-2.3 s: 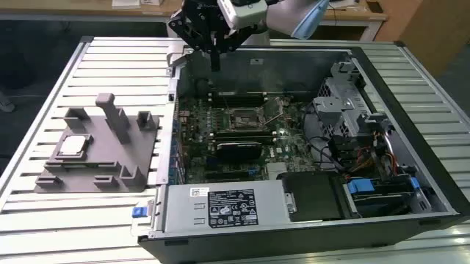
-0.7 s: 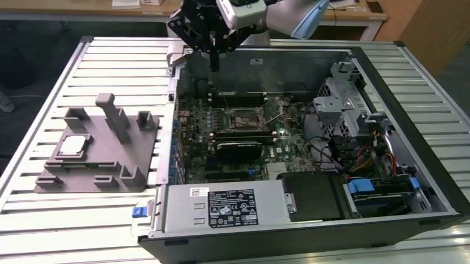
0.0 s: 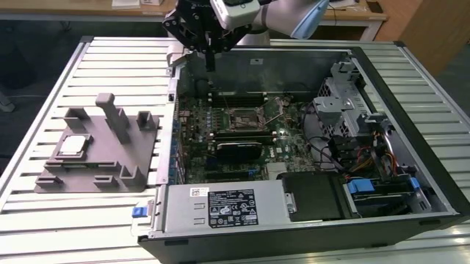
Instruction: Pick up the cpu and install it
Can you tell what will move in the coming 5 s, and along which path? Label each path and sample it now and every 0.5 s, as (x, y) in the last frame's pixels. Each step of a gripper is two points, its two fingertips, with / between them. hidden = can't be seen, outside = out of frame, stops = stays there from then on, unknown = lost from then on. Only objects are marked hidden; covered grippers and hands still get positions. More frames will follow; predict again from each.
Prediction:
gripper: (213, 76)/(213, 76) (210, 76)/(210, 76) (207, 76)/(207, 76) (205, 76)/(205, 76) (203, 76)/(203, 76) (201, 76)/(200, 76) (198, 76)/(198, 76) (196, 76)/(196, 76) (193, 76)/(193, 76) (191, 76)/(191, 76) (187, 76)/(187, 76)

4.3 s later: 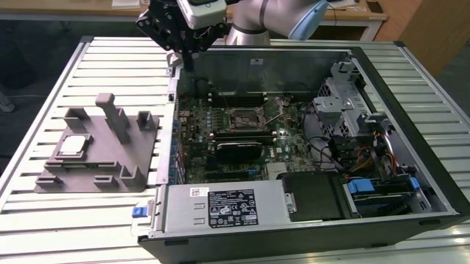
gripper: (192, 76)/(192, 76) (189, 76)/(189, 76) (184, 77)/(184, 77) (178, 78)/(178, 78) (172, 78)/(172, 78) (166, 79)/(165, 79) (160, 79)/(160, 79) (154, 79)/(153, 79) (147, 80)/(147, 80) (142, 80)/(141, 80) (137, 80)/(136, 80)

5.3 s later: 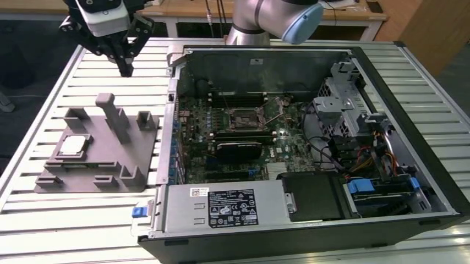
gripper: (133, 80)/(133, 80) (129, 80)/(128, 80) (124, 81)/(124, 81) (119, 81)/(119, 81) (115, 81)/(115, 81) (110, 83)/(110, 83) (106, 85)/(106, 85) (102, 87)/(102, 87) (98, 88)/(98, 88) (94, 89)/(94, 89) (90, 90)/(90, 90)

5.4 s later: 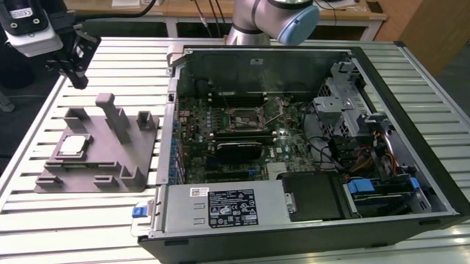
gripper: (88, 91)/(88, 91) (86, 92)/(86, 92) (84, 93)/(84, 93) (82, 95)/(82, 95) (80, 96)/(80, 96) (78, 98)/(78, 98) (77, 100)/(77, 100) (76, 101)/(75, 101) (74, 104)/(74, 104) (73, 106)/(72, 106) (72, 109)/(72, 109)

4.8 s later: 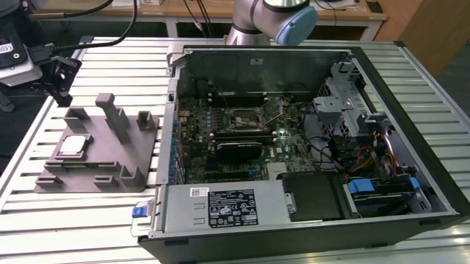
gripper: (72, 108)/(72, 108) (71, 110)/(71, 110) (71, 112)/(71, 112) (72, 112)/(71, 112) (71, 112)/(70, 112) (70, 113)/(70, 113) (70, 113)/(69, 113) (69, 114)/(69, 114) (68, 115)/(68, 115) stops

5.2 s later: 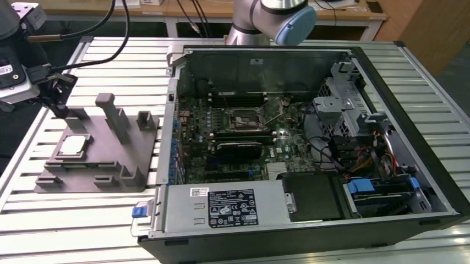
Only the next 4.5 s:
gripper: (69, 119)/(69, 119) (69, 121)/(69, 121) (70, 122)/(69, 122) (70, 124)/(70, 124) (70, 126)/(70, 125) (70, 127)/(69, 127) (69, 128)/(69, 128) (69, 129)/(69, 129) stops

